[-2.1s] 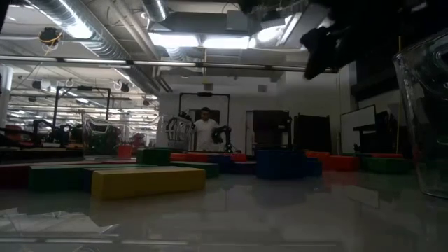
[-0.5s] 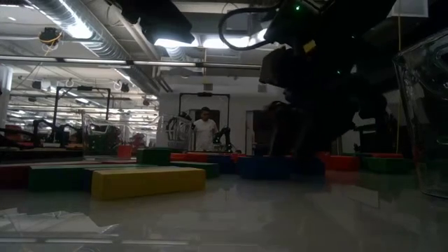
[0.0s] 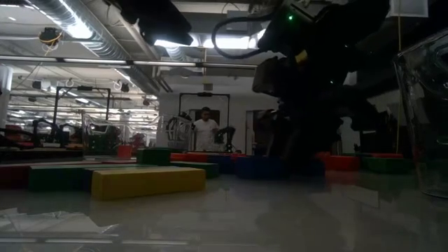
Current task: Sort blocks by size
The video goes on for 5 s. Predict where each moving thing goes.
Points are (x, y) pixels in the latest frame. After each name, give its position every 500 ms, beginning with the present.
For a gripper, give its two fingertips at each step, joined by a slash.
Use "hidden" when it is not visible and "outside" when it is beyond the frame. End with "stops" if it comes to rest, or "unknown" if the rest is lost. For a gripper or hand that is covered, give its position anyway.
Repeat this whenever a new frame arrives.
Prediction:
large blue block: (264, 167) (278, 113) hidden hidden hidden hidden hidden hidden hidden hidden hidden
robot's left gripper: (192, 42)/(190, 31) (168, 69)/(167, 59) (144, 75)/(140, 64) (57, 86)/(46, 70) outside outside outside outside outside outside outside
robot's right gripper: (281, 172)/(268, 170) (315, 97)/(294, 108) outside/(400, 26) outside outside outside outside outside outside outside outside

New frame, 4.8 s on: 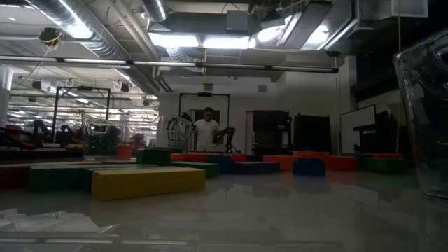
long dark block: hidden hidden hidden hidden (77, 68) (158, 40) hidden hidden hidden hidden hidden
robot's left gripper: outside outside outside outside (103, 68)/(99, 66) (182, 38)/(180, 30) outside outside outside outside outside
robot's right gripper: outside outside outside outside outside outside/(275, 6) outside outside outside outside outside

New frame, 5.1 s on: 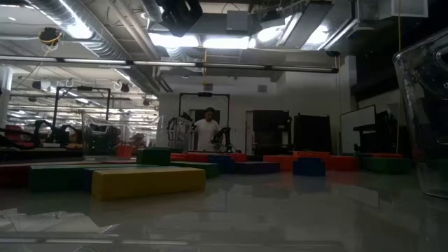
small green block: (153, 157) (153, 157) (153, 157) (153, 157) (153, 157) (153, 157) (152, 157) (164, 139) (168, 106) (160, 91) (150, 109)
robot's left gripper: outside outside outside (197, 10)/outside (190, 31)/outside (174, 104)/(167, 96) (159, 159)/(150, 162) (156, 160)/(152, 162) (181, 74)/(179, 71) (154, 93)/(157, 95) (145, 108)/(148, 111)
robot's right gripper: outside outside outside outside outside outside outside (388, 1)/(370, 13) (332, 76)/(332, 79) (305, 104)/(309, 107) (306, 128)/(319, 131)

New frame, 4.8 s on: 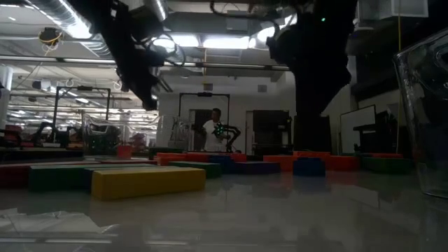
small blue block: (309, 167) (309, 167) (307, 167) (307, 167) (247, 133) (188, 99) (157, 110) (150, 144) (149, 151) stops
small green block: (150, 105) (151, 116) (139, 152) stops
robot's left gripper: (147, 103)/(150, 106) (148, 112)/(151, 116) (146, 113)/(152, 119) (149, 116)/(155, 120) (130, 105)/(130, 102) (85, 83)/(77, 69) (58, 74)/(42, 54) (31, 83)/(25, 66) outside outside outside
robot's right gripper: (302, 112)/(312, 116) (310, 150)/(323, 148) (305, 156)/(319, 154) (302, 161)/(317, 161) (293, 165)/(301, 165) (188, 91)/(196, 98) (166, 96)/(174, 100) (165, 99)/(176, 106) (162, 60)/(168, 72) (179, 30)/(182, 45) (206, 19)/(204, 38)

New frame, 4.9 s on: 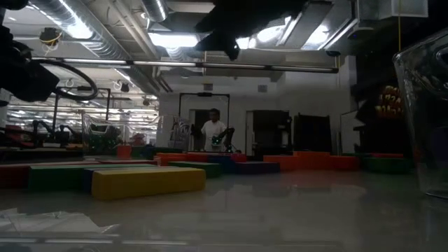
robot's left gripper: outside outside (137, 9)/outside outside outside outside outside outside (133, 35)/outside outside outside
robot's right gripper: (196, 20)/(195, 39) (262, 24)/(248, 37) outside outside outside outside outside outside outside outside outside

